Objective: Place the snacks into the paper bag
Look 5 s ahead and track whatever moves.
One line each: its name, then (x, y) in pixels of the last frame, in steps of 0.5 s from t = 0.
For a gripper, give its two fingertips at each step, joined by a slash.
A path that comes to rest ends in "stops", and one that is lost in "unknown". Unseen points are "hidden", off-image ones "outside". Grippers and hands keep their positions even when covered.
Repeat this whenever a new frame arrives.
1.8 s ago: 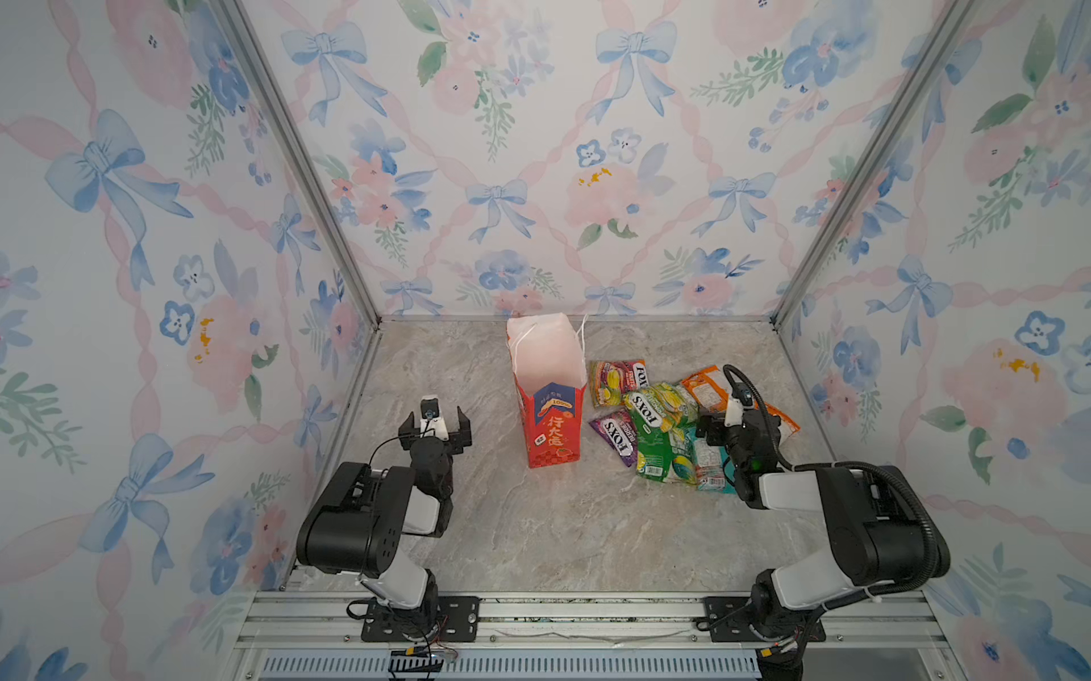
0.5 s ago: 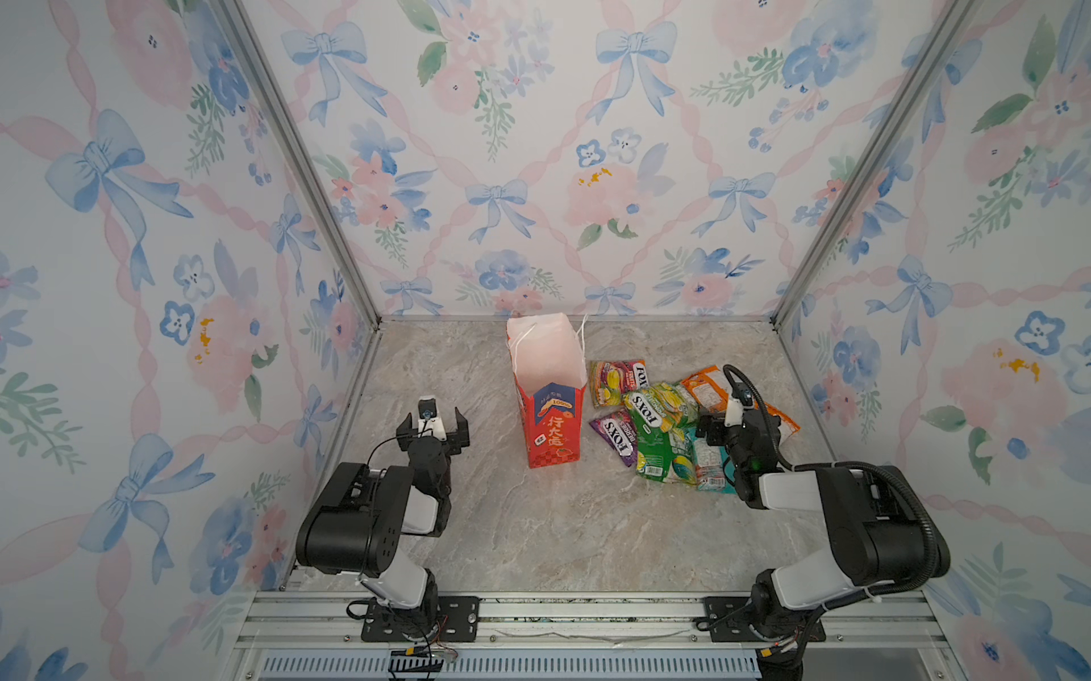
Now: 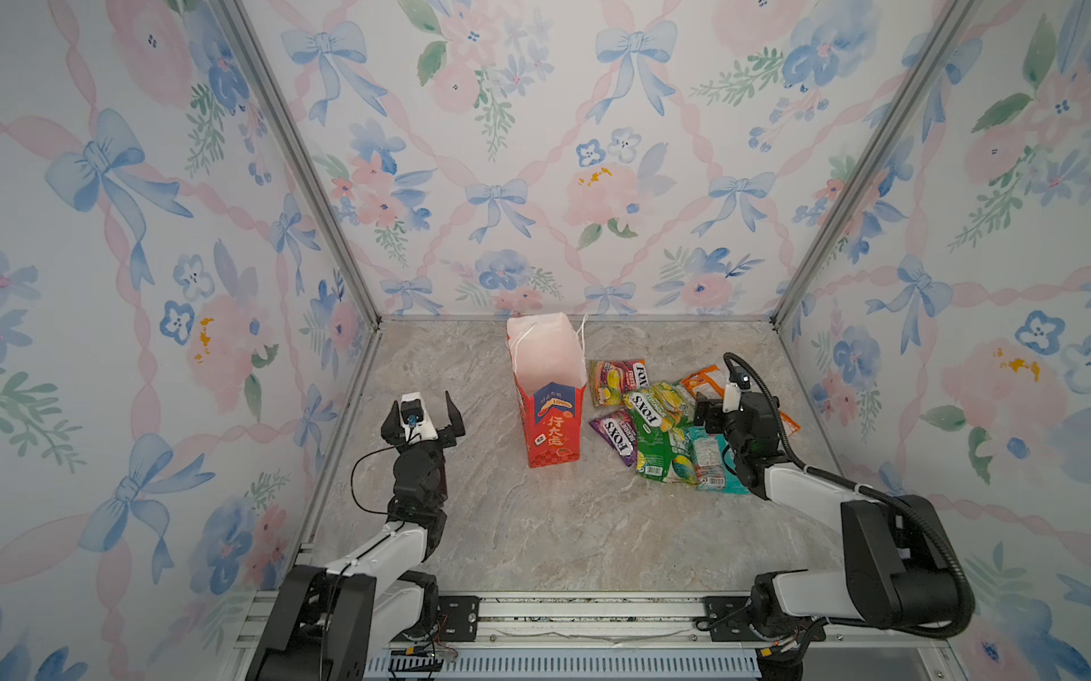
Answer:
robot's left gripper: (402, 402)/(449, 394) (392, 359)/(441, 348) (437, 352)/(475, 336) (484, 376)/(521, 359) (499, 385)/(537, 369) (502, 379)/(540, 362) (499, 378)/(534, 361) (510, 378)/(530, 368) (517, 376)/(526, 371) (528, 371)/(530, 370) (534, 370)/(534, 370)
robot's right gripper: (698, 396)/(740, 396) (689, 360)/(730, 358) (685, 369)/(722, 368) (682, 374)/(720, 375) (681, 374)/(719, 377) (680, 381)/(718, 383) (679, 384)/(717, 386) (679, 382)/(717, 384) (678, 381)/(716, 384) (675, 386)/(711, 391) (668, 395)/(702, 405)

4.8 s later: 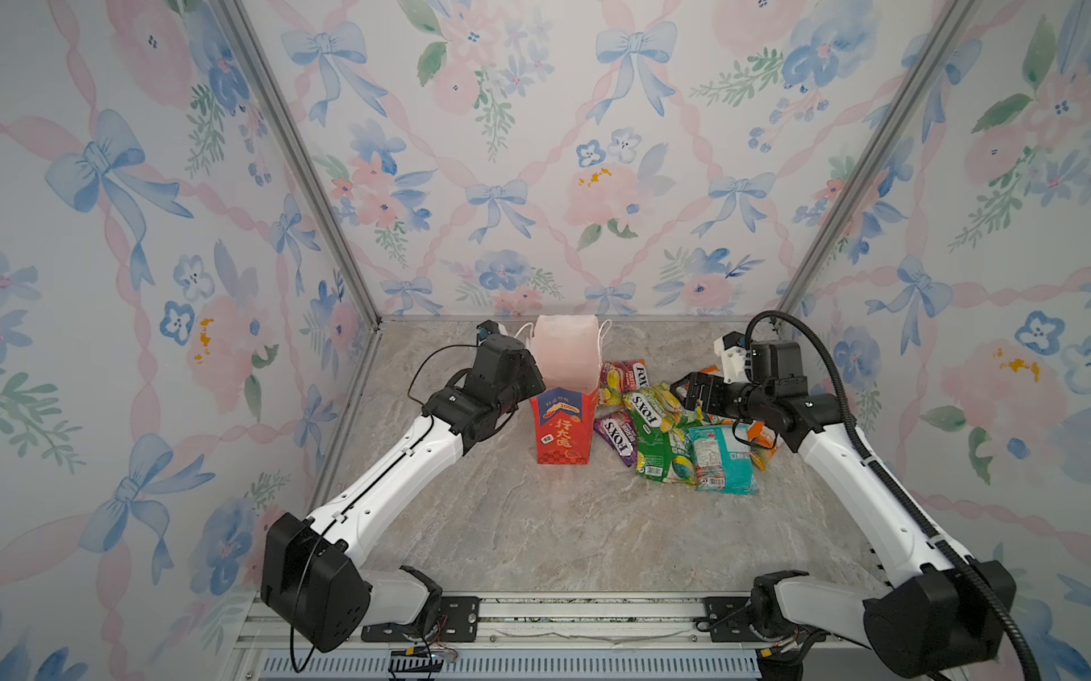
robot's right gripper: (671, 388)/(706, 396) (666, 408)/(696, 428) (665, 412)/(686, 439) (659, 408)/(676, 437) (657, 401)/(670, 429) (655, 398)/(668, 426) (650, 394)/(660, 422) (652, 395)/(661, 420) (655, 403)/(660, 419) stops

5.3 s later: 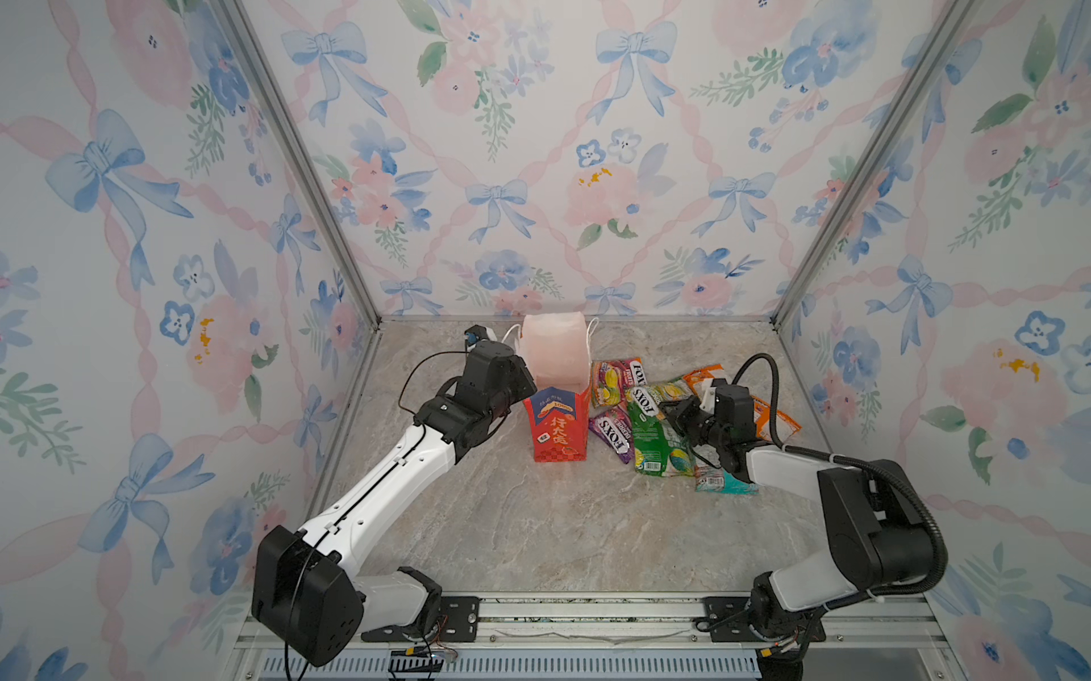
yellow-green Fox's candy packet: (660, 400) (663, 383) (674, 335) (648, 322) (611, 318) (592, 323) (584, 334) (580, 342) (576, 351) (569, 361) (566, 367)
robot's right gripper: (660, 406)/(661, 408) (663, 388)/(664, 390) (677, 341)/(679, 342) (666, 309)/(669, 309) (625, 318)/(628, 316) (588, 335)/(591, 333) (586, 342)/(589, 340) (582, 346)/(585, 344) (576, 358)/(579, 357) (566, 368)/(569, 367) (562, 371)/(565, 370)

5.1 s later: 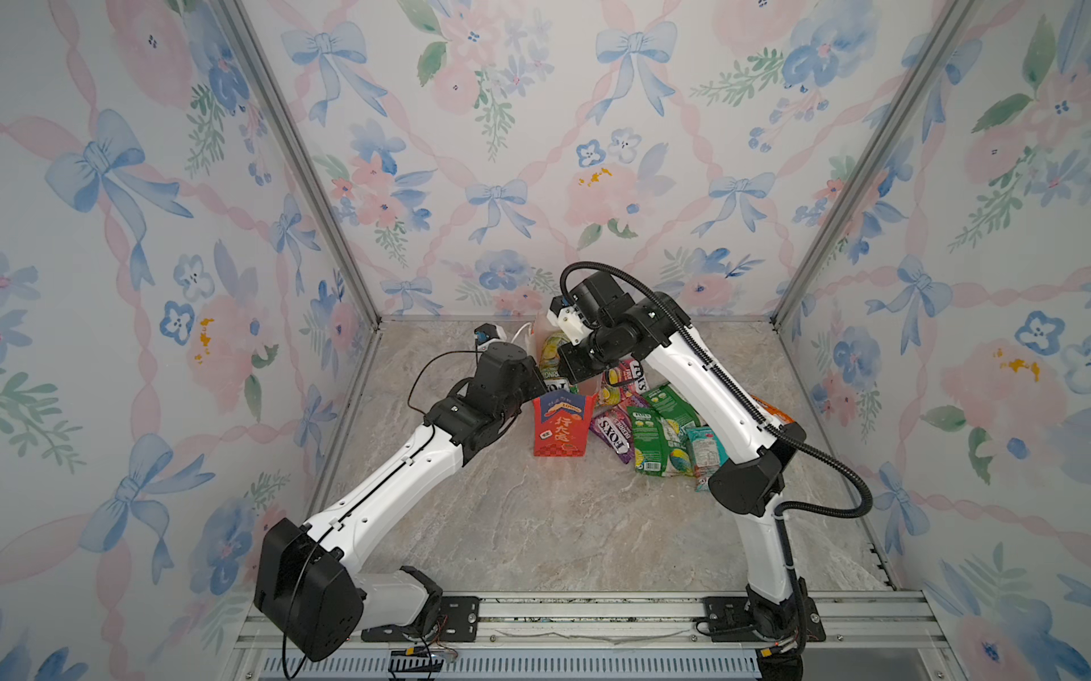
yellow-green Fox's candy packet: (566, 368) (566, 371) (567, 375) (569, 383) (568, 400) stops
robot's right gripper: (562, 371)/(564, 370) (561, 371)/(564, 370) (563, 370)/(568, 368) (569, 366)/(572, 365) (567, 366)/(573, 364) (562, 367)/(573, 364) (572, 356)/(588, 350) (637, 392)/(660, 385) (650, 423)/(678, 426) (666, 435)/(694, 447) (734, 451)/(768, 481)

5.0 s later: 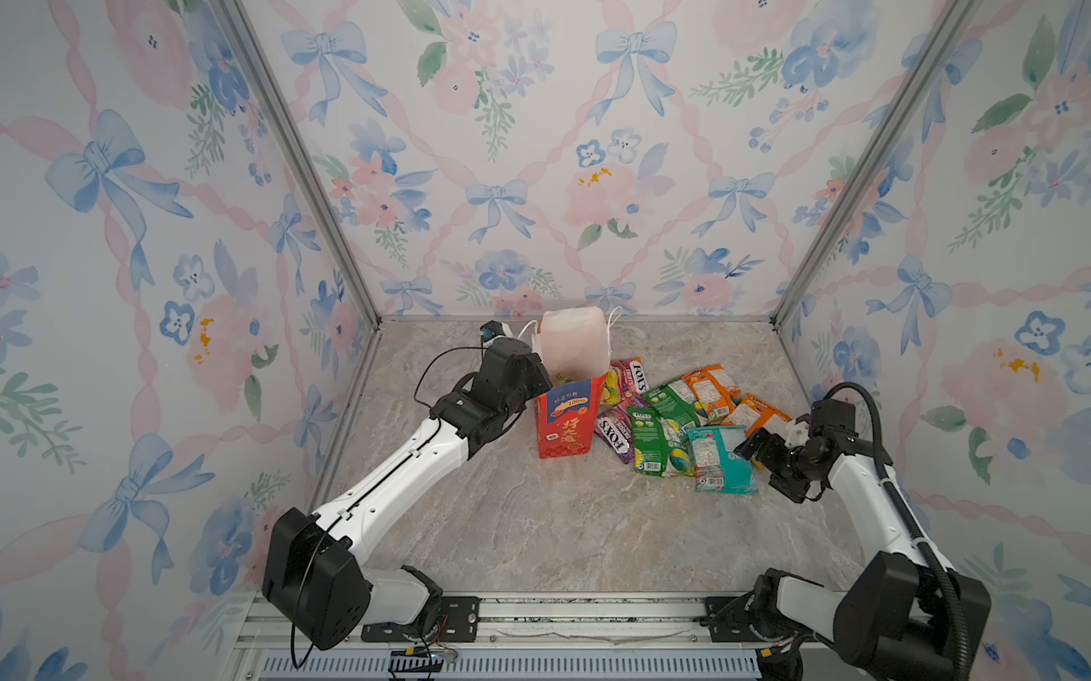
teal snack packet: (721, 460) (720, 459) (715, 456) (711, 455) (702, 455) (692, 456) stops
robot's right gripper: (734, 451)/(768, 481) (731, 461)/(758, 494) (729, 449)/(755, 481) (724, 445)/(750, 475) (715, 442)/(738, 466) (704, 445)/(729, 466) (695, 456)/(724, 480) (694, 463)/(722, 493) (697, 469)/(724, 500) (689, 474)/(715, 505) (675, 465)/(696, 497)

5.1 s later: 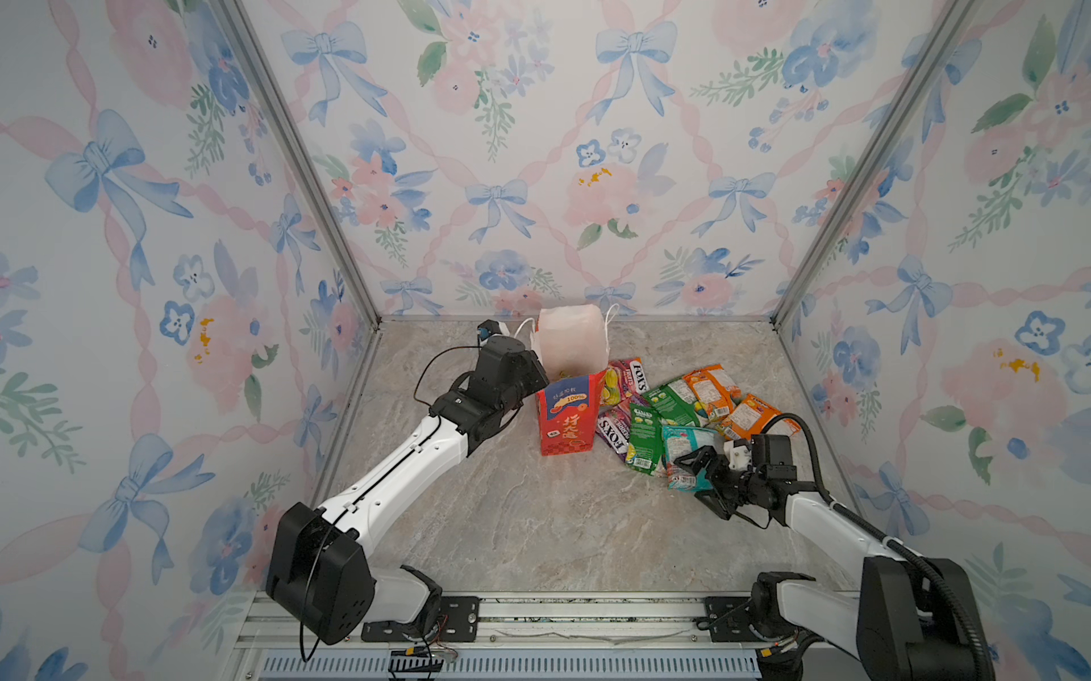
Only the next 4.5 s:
teal snack packet: (692, 460) (695, 459) (698, 460) (698, 456) (695, 450) (694, 448) (695, 449) (696, 449) (696, 448) (701, 427)
robot's right gripper: (675, 463)/(695, 495) (698, 459)/(714, 495) (703, 456)/(718, 490) (705, 449)/(719, 481) (703, 442)/(715, 470) (705, 454)/(715, 472) (708, 464)/(713, 473) (710, 468)/(711, 470) (714, 462)/(715, 464) (722, 433)/(723, 435)

